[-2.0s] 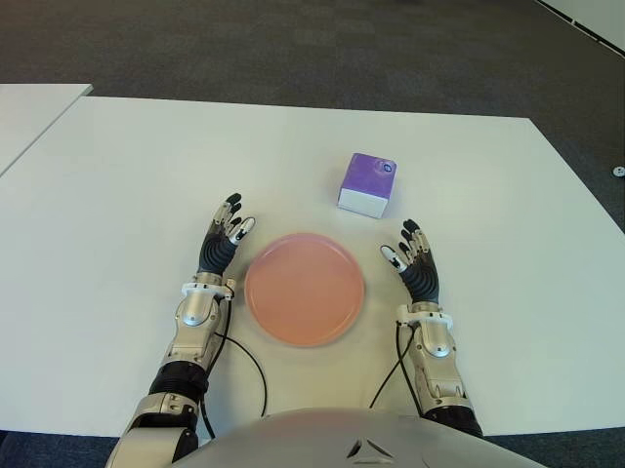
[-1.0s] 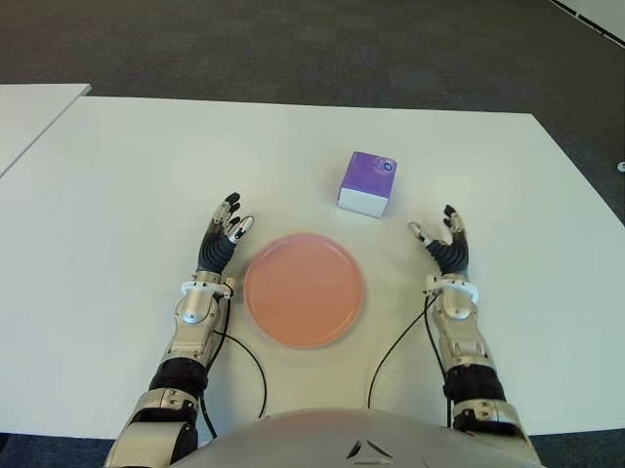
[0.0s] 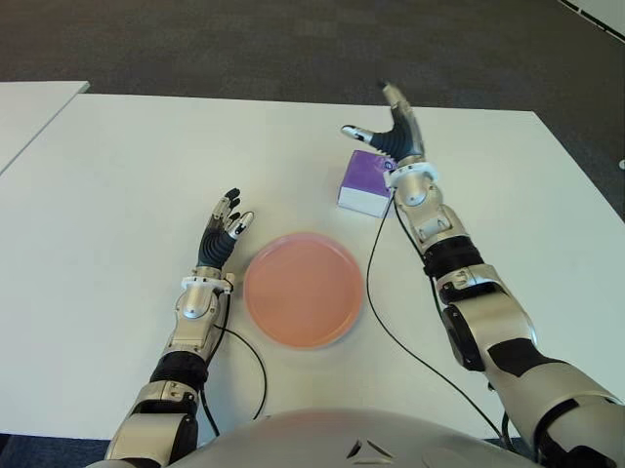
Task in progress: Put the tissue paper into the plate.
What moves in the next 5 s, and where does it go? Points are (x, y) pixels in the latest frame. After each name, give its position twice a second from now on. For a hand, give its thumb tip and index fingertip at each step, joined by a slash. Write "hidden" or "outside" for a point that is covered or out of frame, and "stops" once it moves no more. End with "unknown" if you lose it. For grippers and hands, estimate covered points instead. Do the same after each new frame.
right robot hand: (344, 129)/(381, 83) (333, 150)/(362, 104) (323, 173)/(344, 127) (332, 175)/(352, 133) (343, 175)/(362, 133) (353, 175)/(373, 133) (357, 183)/(375, 143) (355, 186)/(372, 148) (351, 190)/(367, 151) (349, 187)/(364, 148) (347, 184)/(362, 145)

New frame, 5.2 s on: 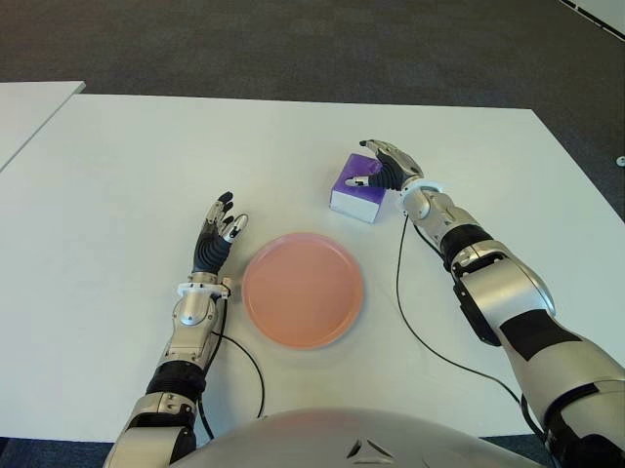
right robot hand: (347, 182)/(361, 143) (343, 179)/(357, 140) (341, 183)/(354, 143) (341, 192)/(351, 151) (340, 201)/(348, 160) (340, 206)/(348, 165) (341, 209)/(349, 167) (341, 214)/(348, 172) (341, 219)/(347, 175) (343, 221)/(347, 175) (344, 223)/(347, 175)

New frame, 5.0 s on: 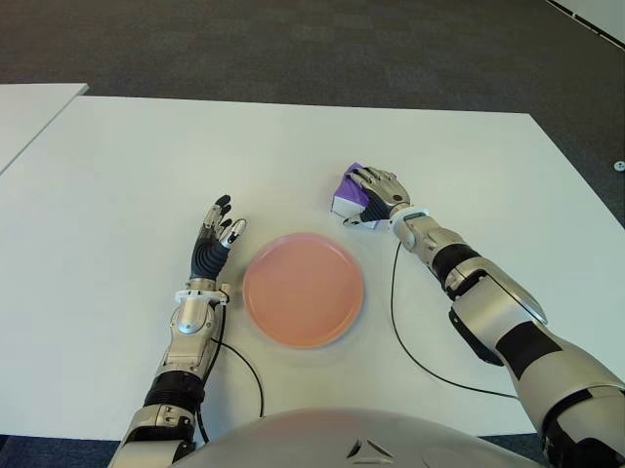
purple tissue pack: (364, 195) (364, 195) (364, 195) (365, 198) (365, 201) (366, 202) (367, 202) (377, 176) (367, 119) (338, 123) (311, 182)
right robot hand: (344, 223)/(347, 175) (344, 222)/(348, 176) (344, 221)/(349, 176) (343, 220)/(349, 178) (343, 221)/(351, 181) (343, 222)/(351, 182) (345, 222)/(353, 182) (353, 194)/(372, 153) (343, 146)/(374, 94) (318, 166)/(343, 102) (301, 229)/(308, 161)

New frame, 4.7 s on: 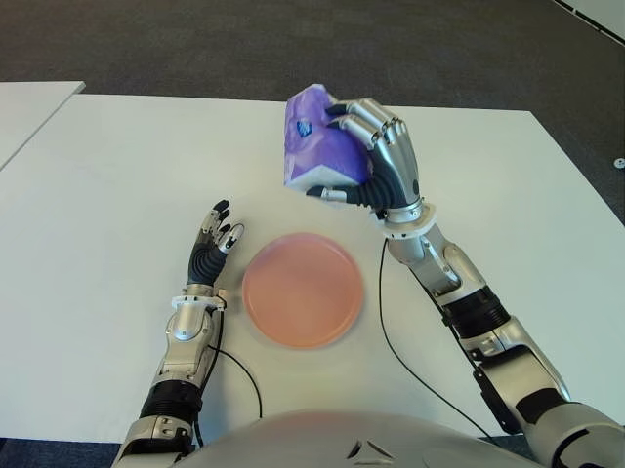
purple tissue pack: (326, 143) (300, 208) (302, 241) (310, 266) (311, 274) (312, 277) stops
right robot hand: (308, 192)/(327, 125) (297, 253)/(295, 185) (302, 280)/(290, 218) (311, 299)/(293, 243) (309, 307)/(292, 256) (306, 316)/(289, 266) (309, 329)/(272, 254) (310, 329)/(274, 257) (311, 317)/(278, 241) (348, 230)/(333, 146) (401, 173)/(410, 107)

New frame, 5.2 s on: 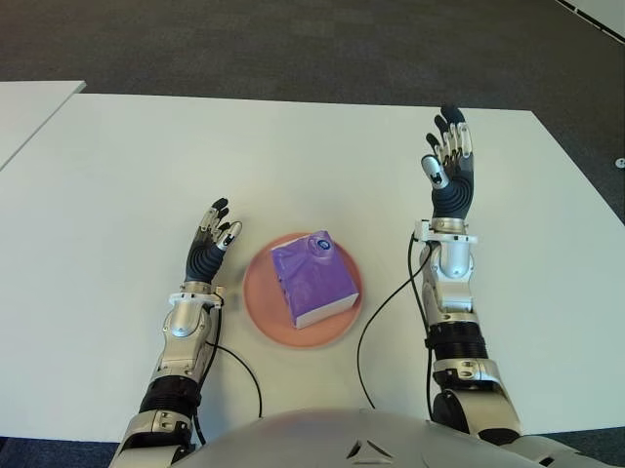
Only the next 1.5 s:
right robot hand: (427, 159)/(446, 106) (421, 170)/(447, 147) (403, 188)/(428, 166) (386, 205)/(409, 184)

